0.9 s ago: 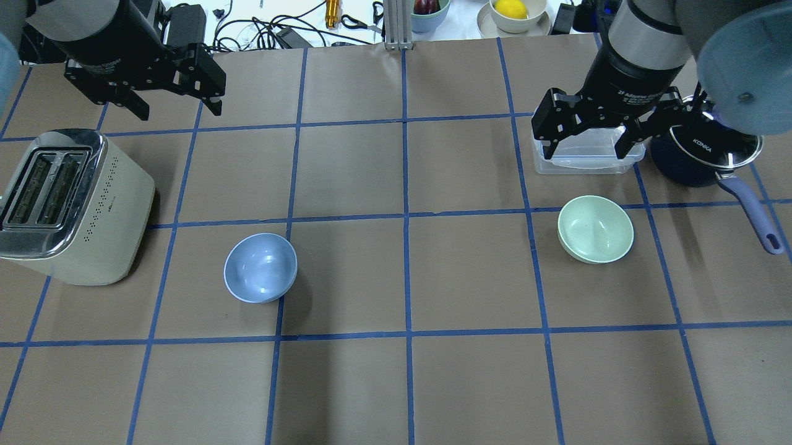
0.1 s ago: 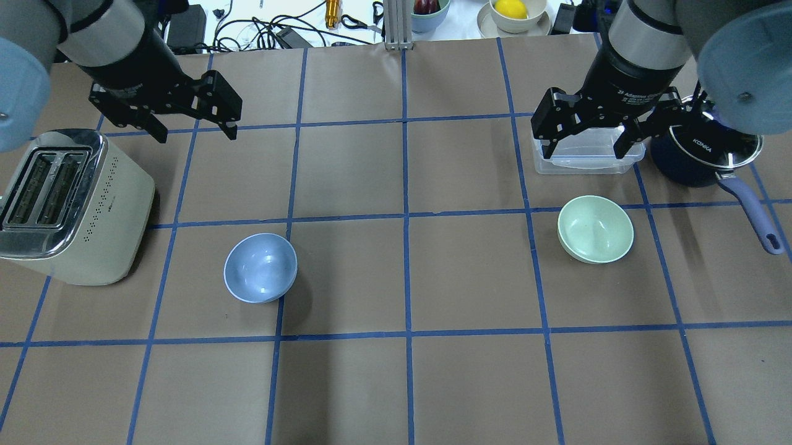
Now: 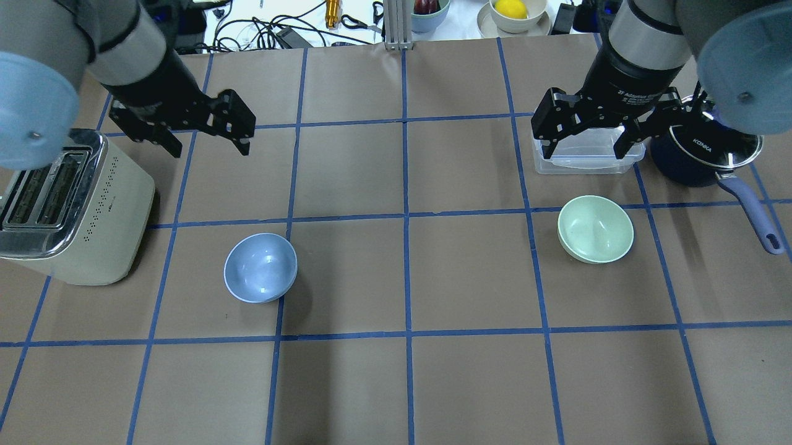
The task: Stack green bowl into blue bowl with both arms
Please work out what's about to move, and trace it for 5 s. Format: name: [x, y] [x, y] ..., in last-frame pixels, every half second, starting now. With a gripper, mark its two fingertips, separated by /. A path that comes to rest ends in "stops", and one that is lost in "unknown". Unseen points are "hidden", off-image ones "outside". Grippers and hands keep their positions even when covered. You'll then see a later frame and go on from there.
blue bowl: [260, 268] [260, 268] [260, 268] [283, 260] [307, 251] [358, 242] hidden [407, 237] stops
green bowl: [595, 229] [595, 229] [595, 229] [595, 229] [595, 229] [595, 229] [596, 220] [596, 199] [541, 182] [447, 194] [411, 220]
robot's left gripper: [190, 161]/[251, 159] [249, 239]/[298, 238] [264, 273]/[309, 272] [288, 274]/[302, 275] [329, 248]/[332, 248] [413, 230]/[415, 230] [428, 236]/[431, 236] [418, 206]/[446, 203] [317, 143]/[371, 139] [175, 129]/[237, 126] [148, 134]/[214, 131]
robot's right gripper: [547, 154]/[613, 154] [560, 151]/[624, 154] [629, 143]/[685, 148] [621, 182]/[669, 185] [603, 218]/[647, 219] [605, 231]/[632, 231] [625, 218]/[627, 217] [635, 197]/[637, 197] [580, 178]/[582, 178] [478, 192]/[480, 192] [438, 223]/[440, 223]

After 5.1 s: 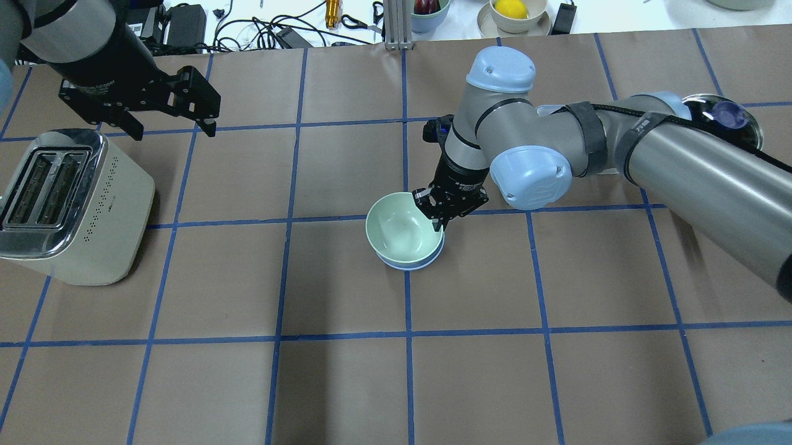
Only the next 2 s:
robot's right gripper: [437, 227]/[439, 227] [432, 224]/[451, 223] [464, 180]/[514, 174] [538, 160]/[600, 160] [556, 147]/[625, 148]

